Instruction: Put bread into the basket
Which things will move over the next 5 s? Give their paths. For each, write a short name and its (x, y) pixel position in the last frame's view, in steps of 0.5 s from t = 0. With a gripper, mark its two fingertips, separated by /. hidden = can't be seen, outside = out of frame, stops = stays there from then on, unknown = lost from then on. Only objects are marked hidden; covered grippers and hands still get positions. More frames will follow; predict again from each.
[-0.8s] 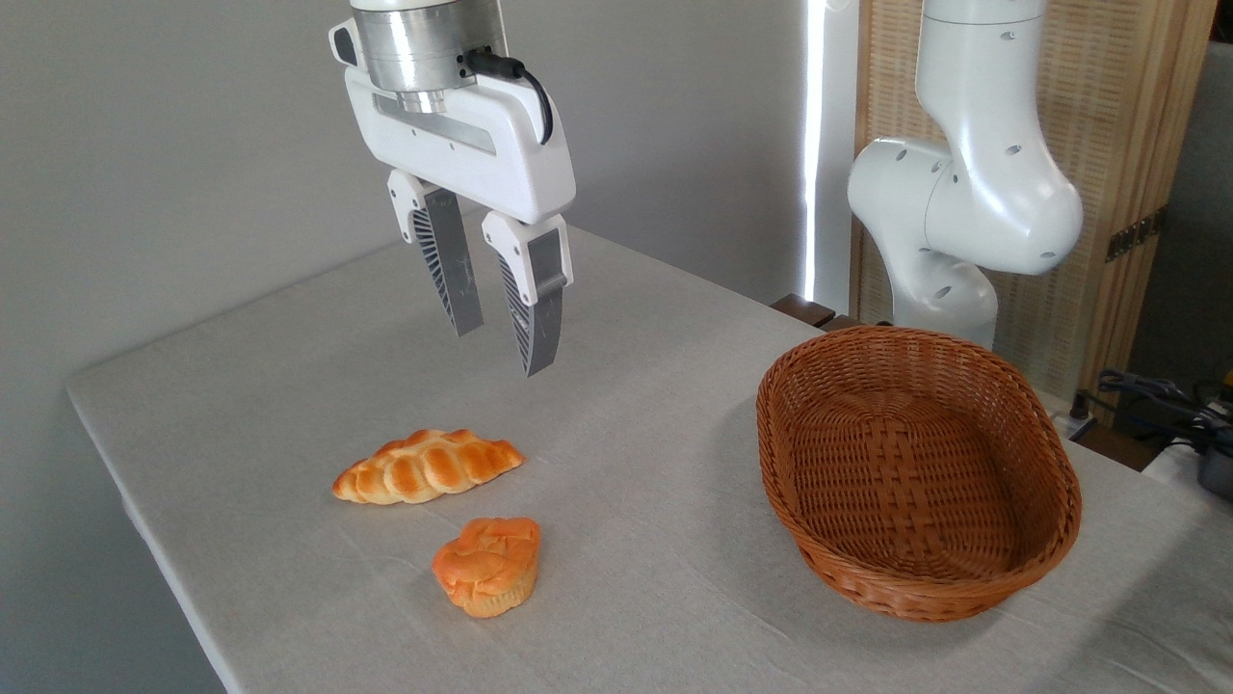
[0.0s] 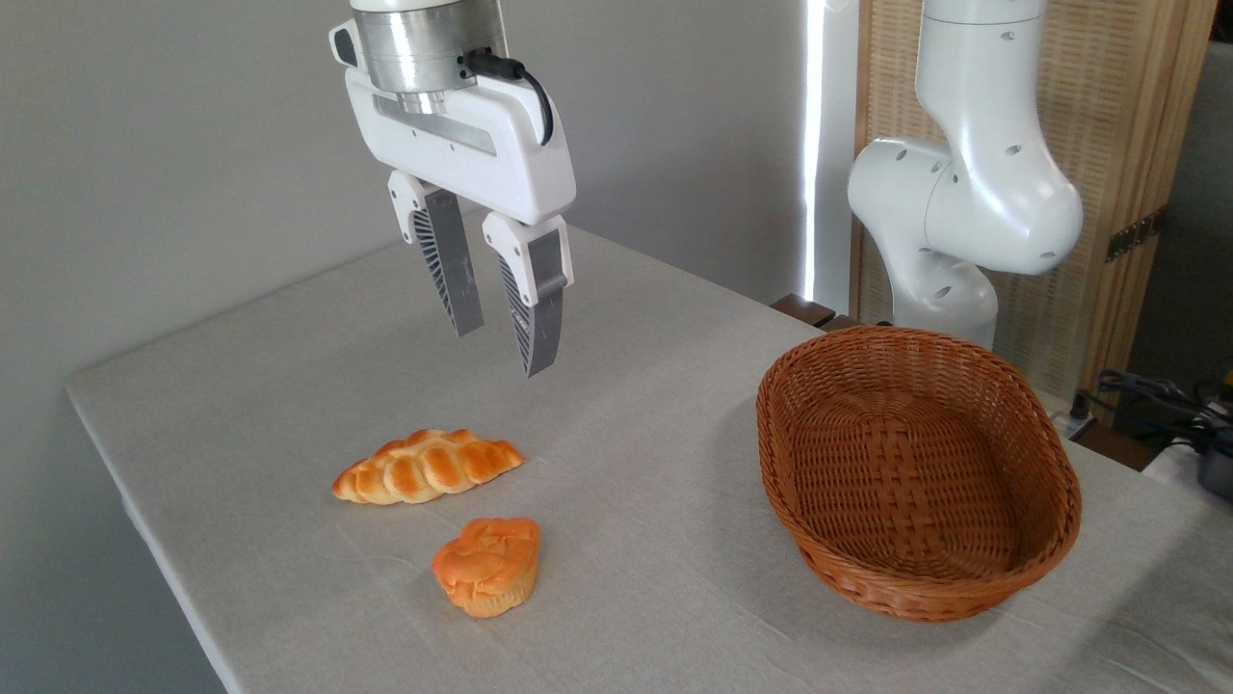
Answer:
orange muffin: (487, 565) (487, 565) (487, 565) (487, 564) (485, 564) (484, 563) (509, 530) (534, 496) (723, 362) (833, 354) (862, 384)
robot gripper: (470, 332)/(541, 370) (469, 392)/(539, 435) (468, 452)/(537, 500) (467, 490)/(529, 537) (466, 513)/(519, 556) (464, 536)/(509, 574) (492, 505)/(527, 535) (520, 475)/(545, 496) (709, 340)/(728, 358) (820, 335)/(836, 352) (845, 354)/(865, 375)

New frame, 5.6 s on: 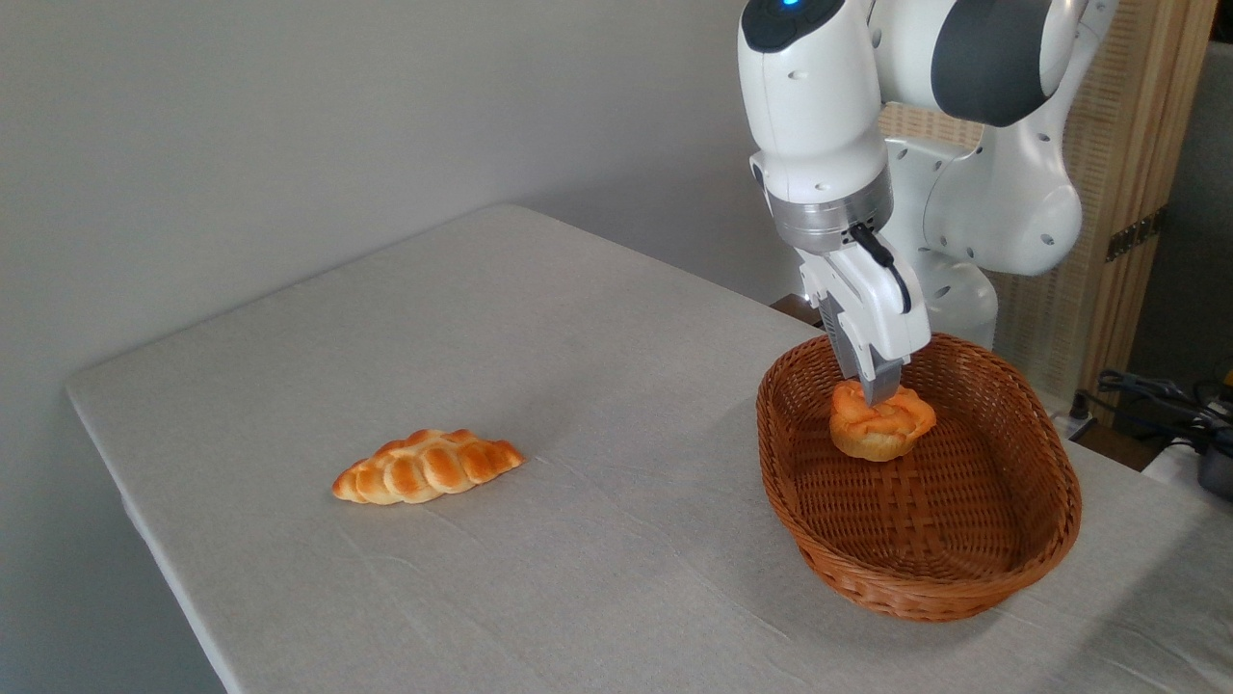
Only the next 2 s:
robot gripper: (857, 372)/(884, 399) (683, 288)/(728, 340) (514, 283)/(565, 340) (474, 303)/(534, 345) (474, 307)/(536, 349)

